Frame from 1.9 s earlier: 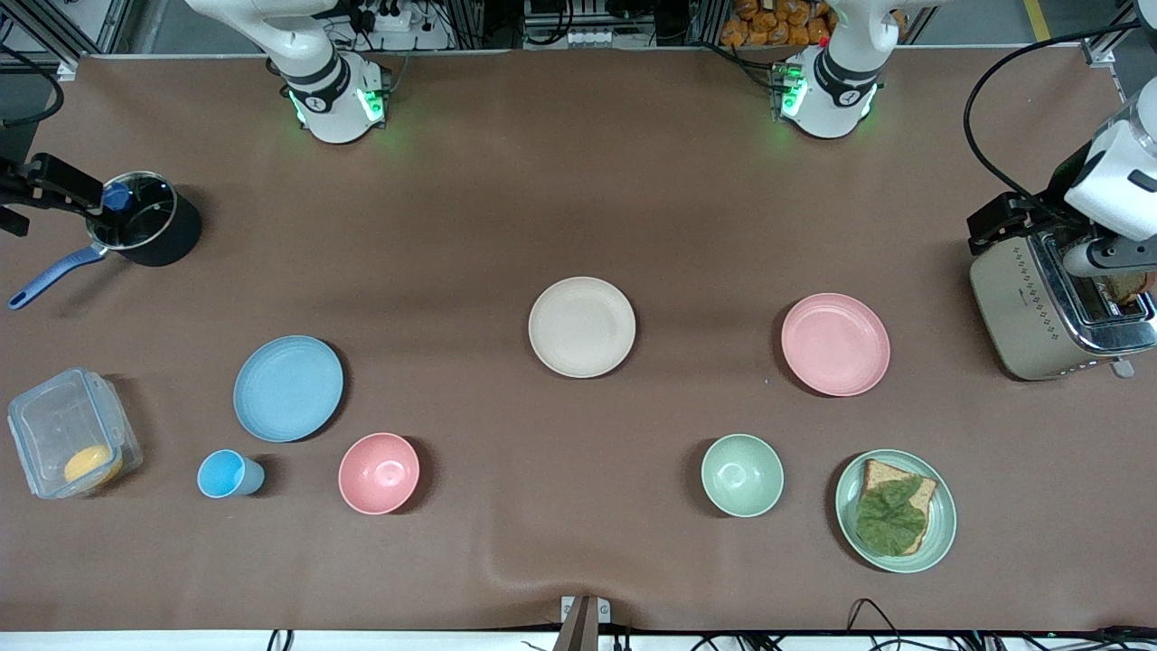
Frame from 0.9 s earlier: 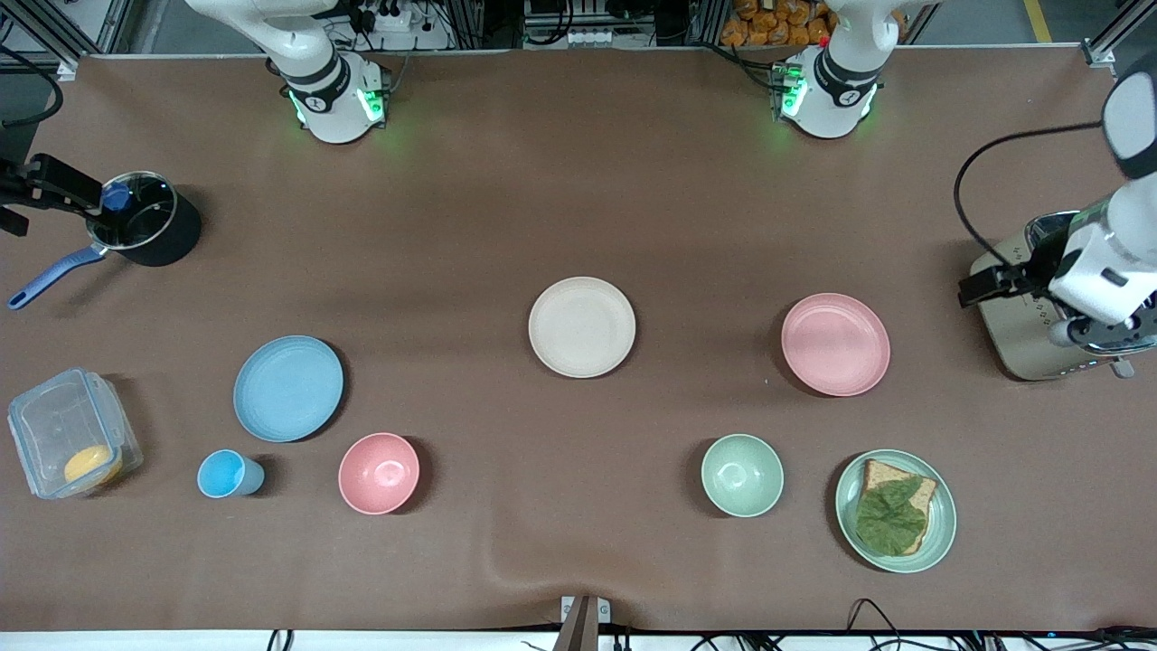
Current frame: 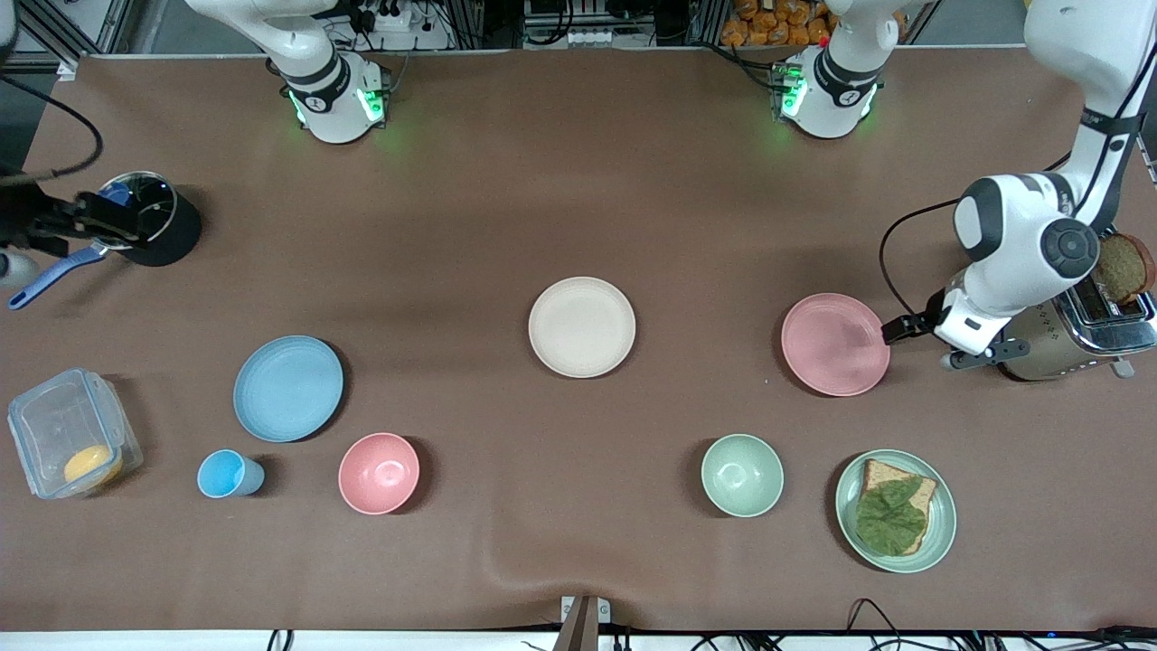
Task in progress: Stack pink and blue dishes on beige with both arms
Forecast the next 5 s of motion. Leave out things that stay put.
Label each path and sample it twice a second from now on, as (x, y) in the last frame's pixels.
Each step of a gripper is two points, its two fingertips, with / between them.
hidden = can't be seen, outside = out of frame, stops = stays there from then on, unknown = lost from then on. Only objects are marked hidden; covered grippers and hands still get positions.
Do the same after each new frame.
pink plate: (835, 344) (835, 344) (838, 349) (817, 353) (698, 316) (623, 296) (598, 300) (592, 308) (588, 315) (584, 318) (582, 322)
robot's left gripper: (888, 341)/(934, 331) (868, 343)/(904, 336) (876, 344)/(885, 342) (876, 349)/(879, 349) (753, 306)/(756, 306) (673, 284)/(676, 283) (645, 289)/(647, 289) (636, 298)/(638, 298) (635, 305)/(637, 304) stops
robot's right gripper: (72, 250)/(145, 243) (122, 291)/(186, 286) (155, 329)/(213, 327) (176, 337)/(231, 335) (186, 336)/(239, 334) (184, 341)/(235, 340) (197, 359)/(246, 359) (220, 374)/(266, 373) (226, 382)/(272, 382) stops

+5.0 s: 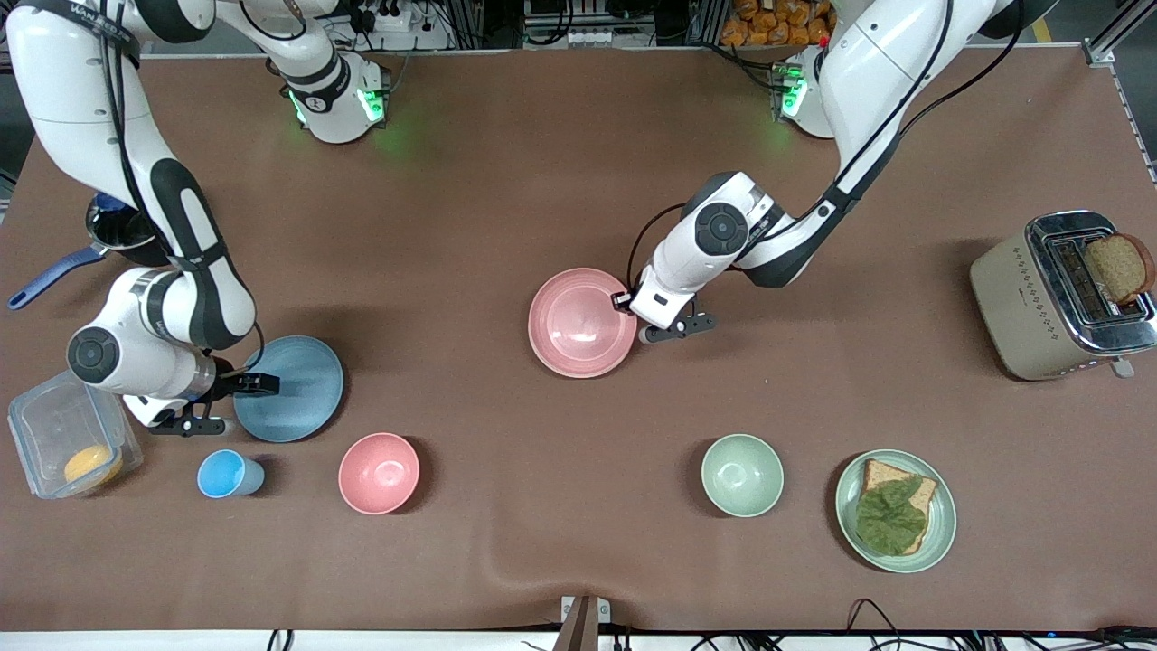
blue plate: (287, 387) (293, 392) (301, 390) (306, 370) (349, 352) (413, 342) (487, 350) (538, 342) (575, 327) stops
robot's left gripper: (629, 311)/(632, 310) (617, 327)/(642, 319) (762, 360)/(811, 338) (882, 307)/(945, 284) (960, 268)/(1031, 257) (951, 261)/(1024, 251) (963, 254)/(1037, 244) (968, 248)/(1042, 238) stops
robot's right gripper: (231, 389)/(274, 389) (247, 394)/(259, 394) (249, 389)/(252, 389) (251, 369)/(253, 369) (267, 345)/(270, 345) (354, 331)/(356, 331) (434, 326)/(436, 326) (505, 318)/(507, 319) (531, 299)/(533, 300) (532, 296)/(534, 298) (509, 282)/(532, 299)

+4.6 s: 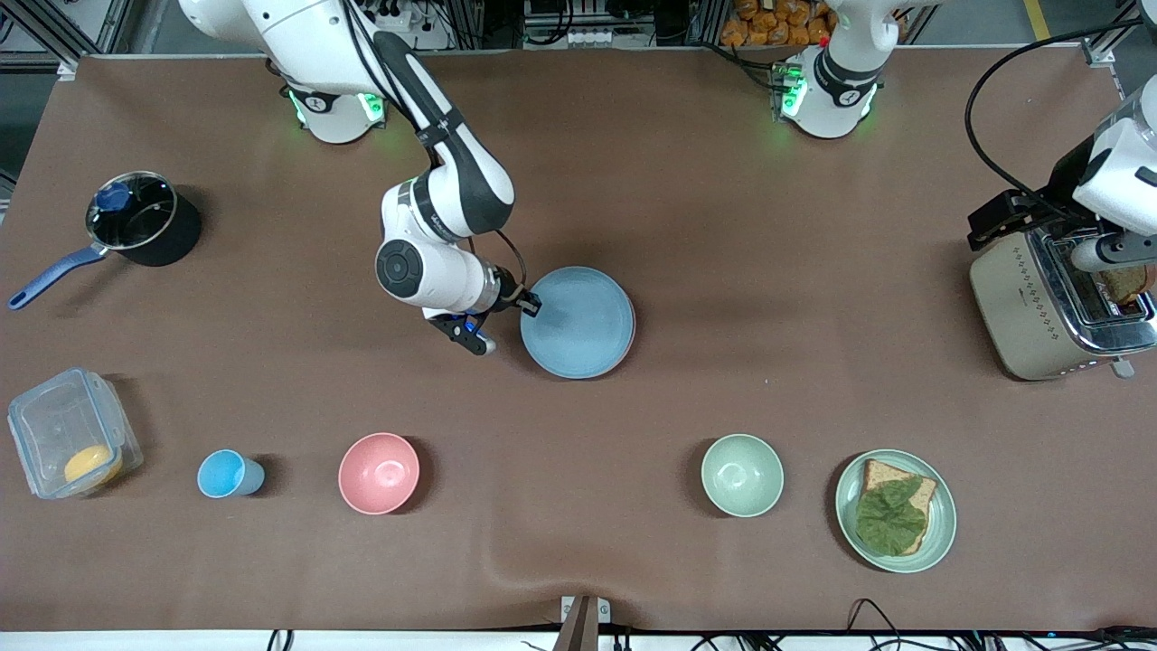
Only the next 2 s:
robot's right gripper: (532, 296)/(535, 298) (475, 279)/(507, 300) (296, 290)/(343, 301) (187, 269)/(242, 269) (123, 210)/(194, 204)

